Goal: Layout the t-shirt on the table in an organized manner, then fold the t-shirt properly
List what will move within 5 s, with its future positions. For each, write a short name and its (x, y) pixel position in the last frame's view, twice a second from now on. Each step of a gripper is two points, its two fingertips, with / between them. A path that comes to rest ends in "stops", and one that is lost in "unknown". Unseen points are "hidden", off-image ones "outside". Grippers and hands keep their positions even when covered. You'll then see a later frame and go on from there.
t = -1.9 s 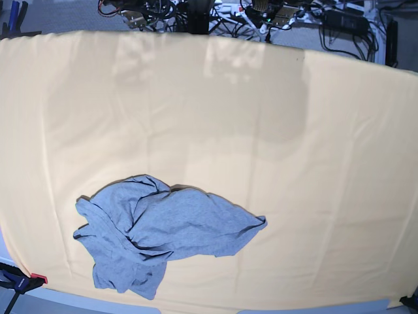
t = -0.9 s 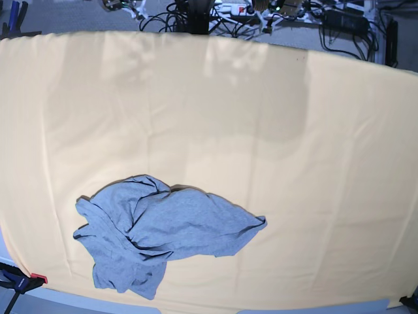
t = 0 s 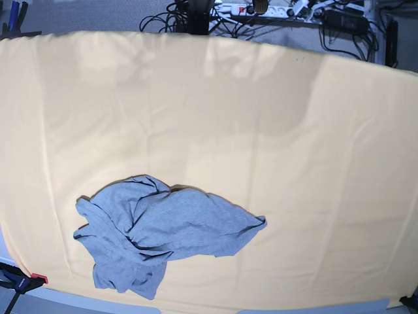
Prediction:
robot's left gripper: outside (316, 6)/(315, 6) (344, 67)/(343, 66) (356, 144)/(356, 143) (287, 175)/(286, 174) (264, 240)/(263, 240) (267, 260)/(249, 248) (268, 233)/(252, 222) (248, 230)/(244, 228) (255, 229)/(255, 229) (268, 220)/(268, 220)
robot's right gripper: outside outside (35, 38)/(34, 39) (28, 110)/(27, 111) (32, 121)/(31, 122) (32, 120)/(31, 121) (32, 120)/(31, 121) (32, 120)/(31, 121) (32, 120)/(31, 121) (32, 120)/(31, 121) (41, 117)/(40, 118)

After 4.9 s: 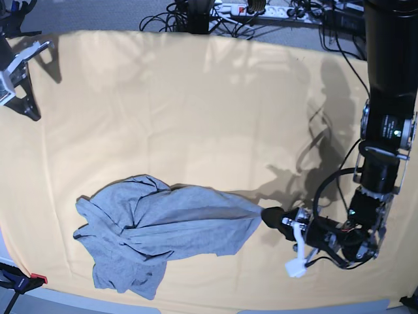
blue-grey t-shirt: (160, 229) (167, 230) (170, 218) (172, 212) (174, 209) (174, 209) (174, 209) (174, 209) (174, 208) (174, 206) (171, 201)
robot's left gripper: (265, 215)/(264, 215) (306, 218)/(306, 218) (298, 154)/(298, 154) (310, 131)/(310, 130) (309, 125)/(309, 124) stops
robot's right gripper: (40, 118)/(39, 119) (45, 117)/(44, 118) (64, 131)/(63, 132) (74, 154)/(73, 155) (82, 198)/(69, 206) (86, 235)/(72, 237) (110, 229)/(97, 228) (110, 216)/(104, 215) (106, 220)/(105, 220) (112, 187)/(111, 188) (132, 139)/(131, 141)

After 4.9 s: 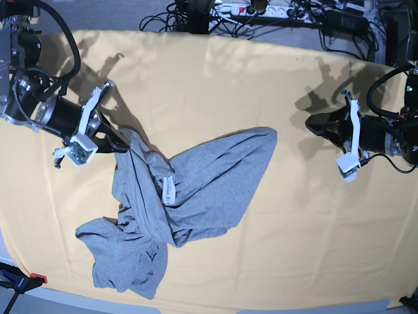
blue-grey t-shirt: (172, 203) (167, 196) (161, 179) (160, 176) (159, 175) (159, 175) (163, 171) (191, 169) (219, 167) stops
robot's left gripper: (309, 125)/(309, 124) (309, 125)/(309, 124) (310, 125)/(310, 124) (312, 136)/(310, 130) (304, 176)/(288, 161) (258, 178)/(243, 168) (247, 163)/(246, 162) (306, 186)/(305, 185) (333, 164)/(325, 155) (328, 186)/(315, 167) (327, 184)/(314, 165)
robot's right gripper: (132, 146)/(131, 148) (143, 91)/(142, 93) (129, 53)/(128, 55) (130, 58)/(113, 84) (109, 98)/(84, 121) (109, 98)/(84, 122) (109, 98)/(84, 122) (115, 103)/(89, 127) (119, 120)/(92, 145) (125, 158)/(102, 181) (137, 206)/(120, 218)

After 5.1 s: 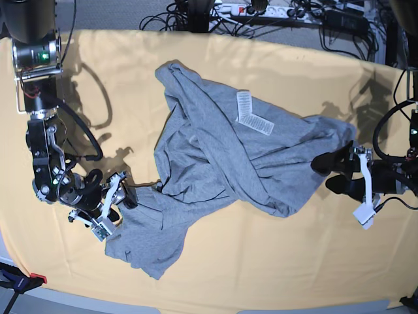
blue-grey t-shirt: (218, 166) (218, 166) (199, 172) (175, 173) (165, 170) (161, 166) (157, 161) (157, 160) (157, 160) (159, 161) (168, 168)
robot's left gripper: (327, 184)/(314, 165) (327, 184)/(314, 165) (327, 184)/(314, 165) (327, 184)/(314, 165) (327, 184)/(314, 166) (327, 185)/(314, 166) (326, 186)/(313, 167) (308, 196)/(296, 177) (271, 188)/(260, 170) (256, 145)/(250, 131) (298, 188)/(297, 188)
robot's right gripper: (137, 207)/(122, 218) (128, 211)/(127, 212) (77, 272)/(76, 274) (4, 260)/(2, 261) outside (11, 139)/(10, 139) (7, 124)/outside outside outside stops

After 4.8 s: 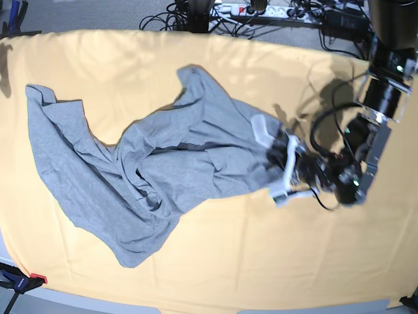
blue-grey t-shirt: (161, 164) (177, 175) (187, 181) (191, 181) (192, 181) (192, 181) (192, 181) (191, 182) (188, 182) (197, 184) (204, 184)
robot's left gripper: (271, 154)/(271, 154) (330, 217)/(330, 216) (352, 229)/(343, 220) (314, 208)/(302, 188) (228, 169)/(223, 147) (202, 145)/(200, 140) (216, 186)/(216, 186) (214, 133)/(210, 124) (224, 191)/(223, 190) (326, 228)/(326, 227) (329, 175)/(319, 169)
robot's right gripper: outside outside (8, 133)/outside (27, 128)/(14, 136) (27, 127)/(13, 136) (27, 128)/(13, 136) (27, 127)/(13, 136) (26, 131)/(12, 140) (26, 131)/(12, 140) (26, 131)/(12, 140) (25, 135)/(11, 144)

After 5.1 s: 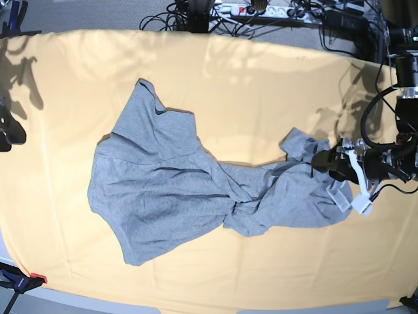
blue-grey t-shirt: (205, 184) (205, 184) (205, 184) (205, 184) (197, 179) (182, 168) (179, 164) stops
robot's left gripper: (331, 174)/(315, 164) (331, 174)/(315, 164) (332, 175)/(316, 165) (332, 176)/(315, 166) (334, 197)/(317, 186) (302, 197)/(285, 186) (228, 177)/(216, 157) (212, 166)/(201, 143) (235, 204)/(234, 203) (308, 206)/(308, 206) (336, 176)/(335, 176)
robot's right gripper: (23, 143)/(9, 152) (64, 162)/(45, 175) (85, 170)/(71, 172) (107, 170)/(97, 169) (81, 161)/(80, 161) (53, 132)/(51, 132) stops

